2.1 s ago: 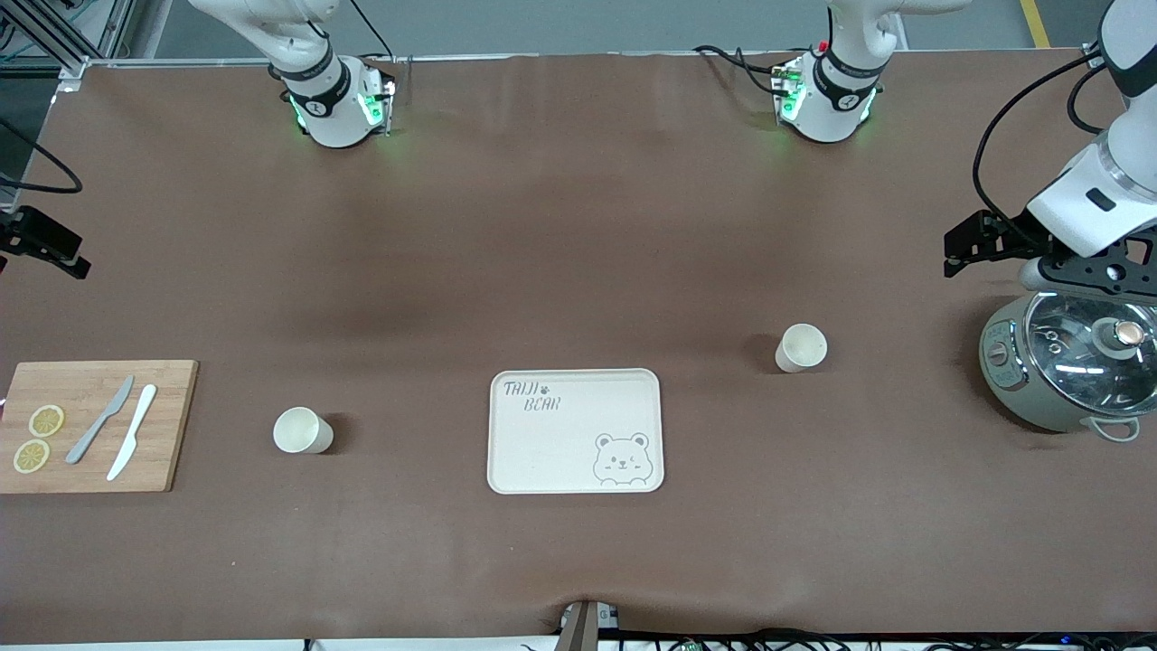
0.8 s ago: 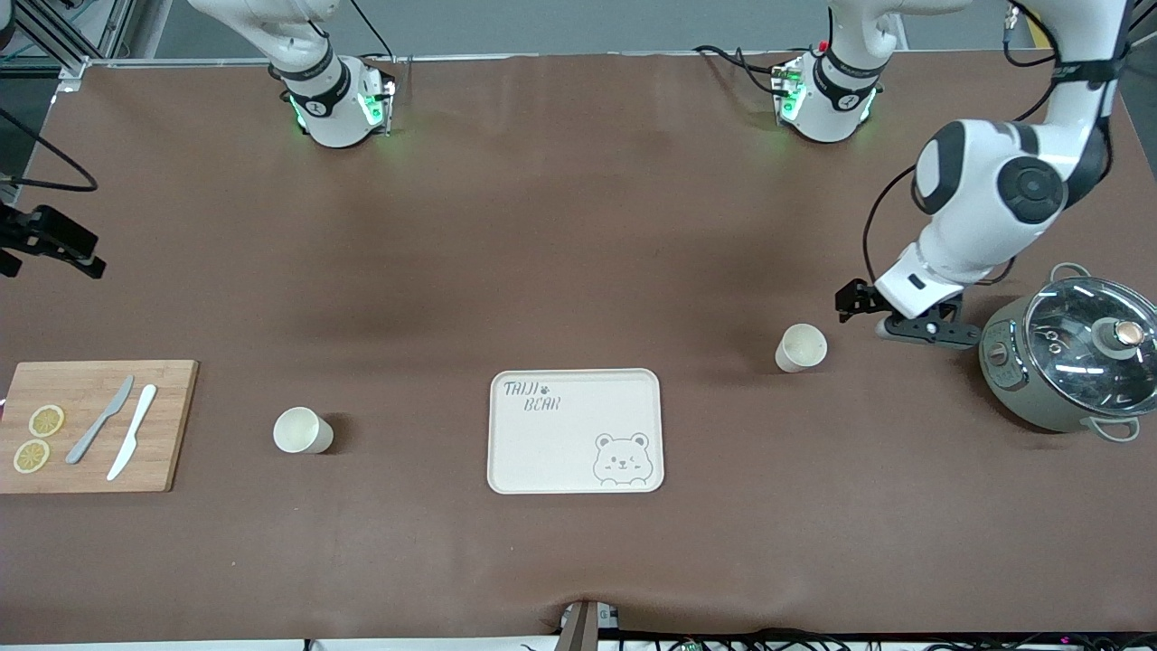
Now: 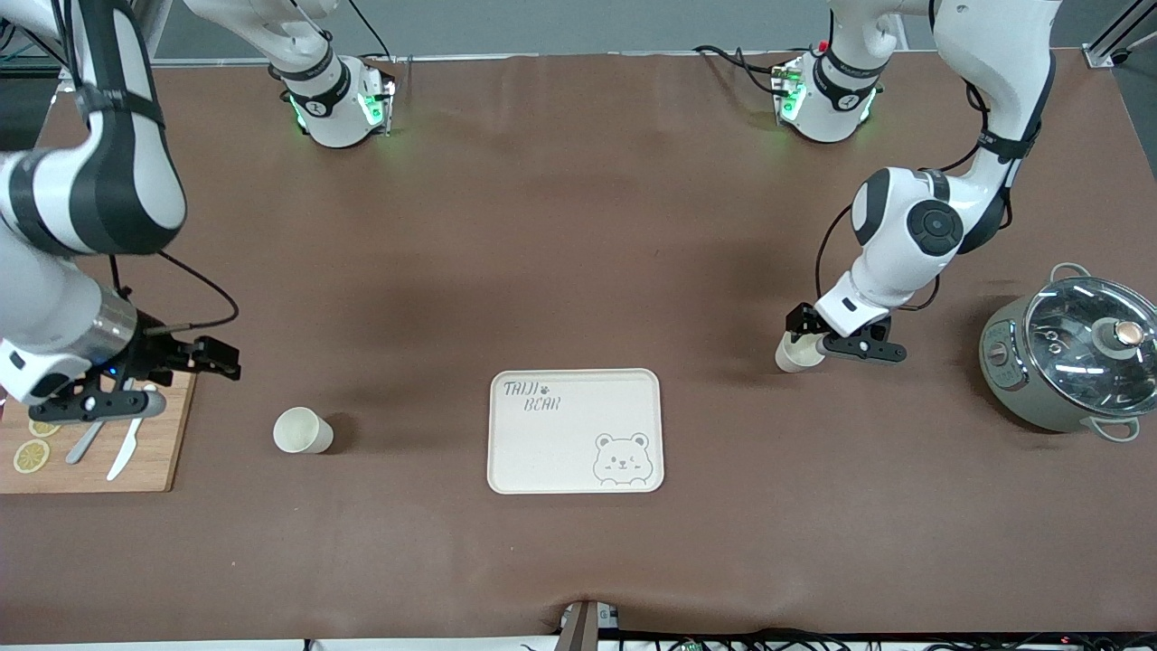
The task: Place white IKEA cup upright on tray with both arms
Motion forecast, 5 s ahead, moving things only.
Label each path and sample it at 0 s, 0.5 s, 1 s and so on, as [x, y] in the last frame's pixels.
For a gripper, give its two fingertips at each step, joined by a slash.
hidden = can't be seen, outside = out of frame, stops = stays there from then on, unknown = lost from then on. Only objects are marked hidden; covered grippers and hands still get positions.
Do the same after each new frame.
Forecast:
white cup: [801, 347] [800, 347] [793, 351] [755, 375] [717, 399] [686, 407] [661, 404] [635, 401] [625, 400] stops
robot's left gripper: [794, 339]/[842, 347] [792, 345]/[840, 352] [796, 359]/[818, 362] [802, 380]/[803, 380] [738, 406]/[740, 406] [678, 421]/[680, 421] [638, 404]/[640, 404] [638, 404]/[642, 403] [626, 404]/[664, 396] [714, 396]/[770, 385] [886, 418]/[944, 419]
robot's right gripper: [173, 379]/[235, 373] [201, 413]/[258, 409] [207, 423]/[262, 419] [223, 428]/[276, 424] [238, 427]/[289, 422] [249, 430]/[298, 427] [262, 434]/[309, 431] [264, 434]/[310, 432] [281, 435]/[302, 434] [292, 435]/[294, 435] [298, 431]/[299, 431]

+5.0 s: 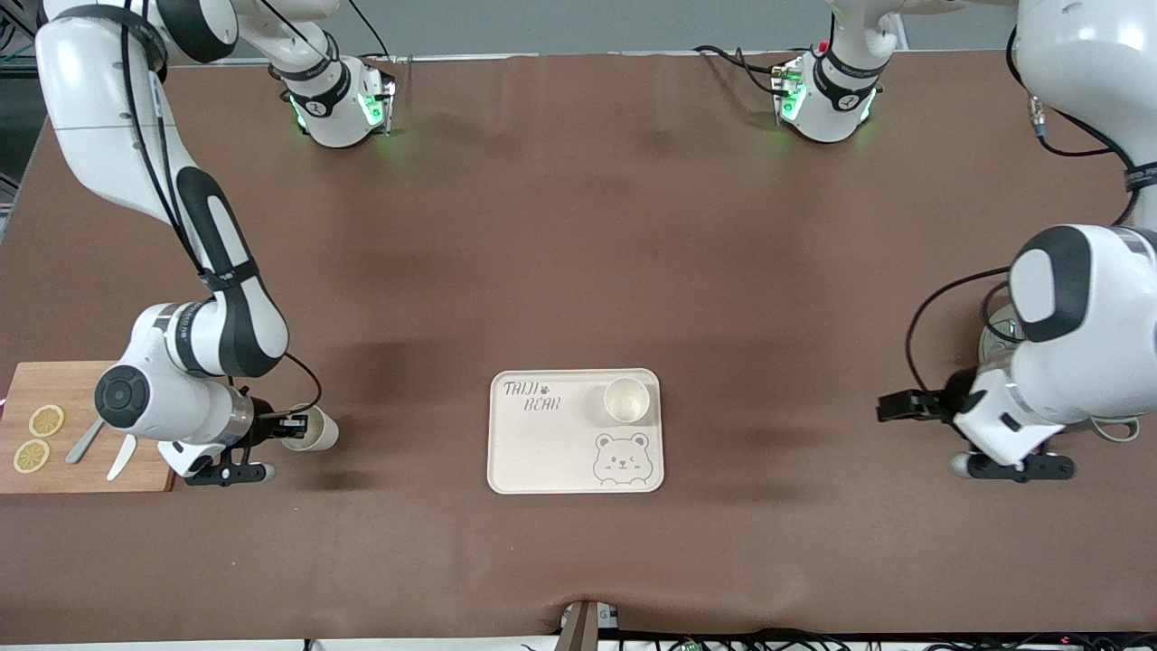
white cup: [307, 427] [324, 409] [450, 382] [527, 375] [548, 389] [546, 405] [535, 409] stops
robot's left gripper: [880, 416]/[938, 417] [883, 446]/[938, 448] [970, 335]/[1044, 344] [981, 267]/[1058, 278] [987, 249]/[1066, 262] [989, 250]/[1068, 262] [981, 256]/[1058, 268] [977, 256]/[1054, 269] [972, 262]/[1050, 275] [968, 262]/[1046, 275] [960, 258]/[1037, 271]
robot's right gripper: [297, 432]/[299, 432] [316, 408]/[318, 408] [448, 377]/[450, 378] [517, 373]/[519, 374] [532, 390]/[533, 390] [529, 405]/[531, 405] [520, 410]/[522, 411] [516, 409]/[526, 412] [498, 404]/[539, 419] [477, 370]/[526, 388] [417, 295]/[473, 308]

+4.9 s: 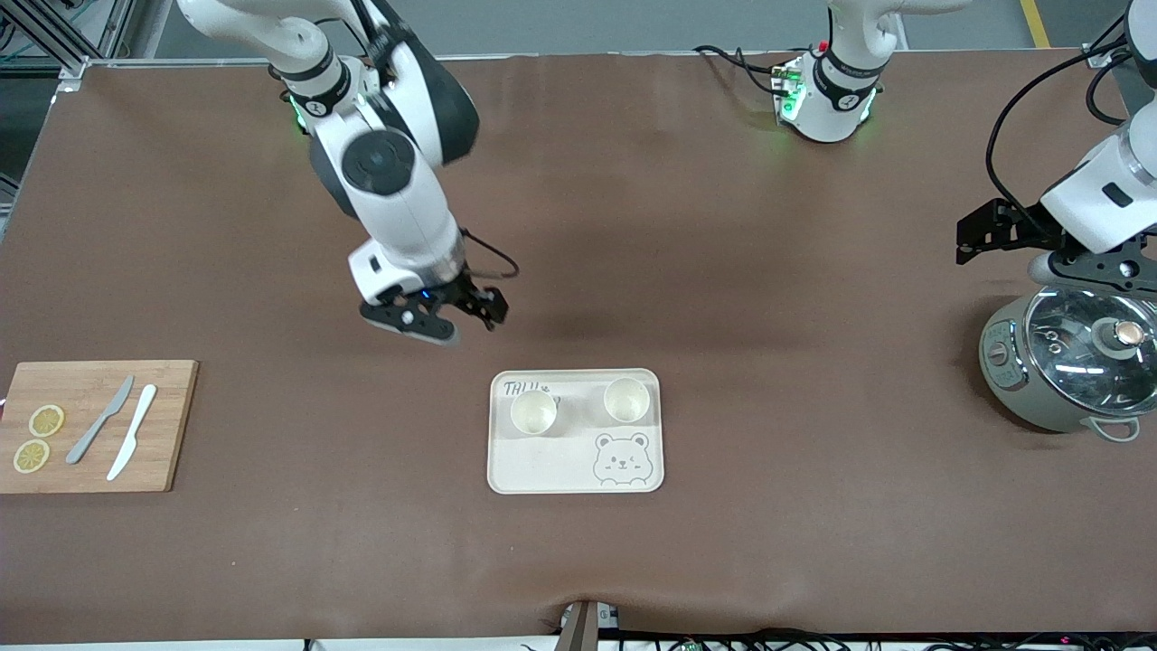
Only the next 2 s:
robot's right gripper: [436, 310]/[490, 324] [279, 255]/[343, 261] [91, 236]/[162, 236] [52, 236]/[125, 236] [28, 233]/[104, 234]

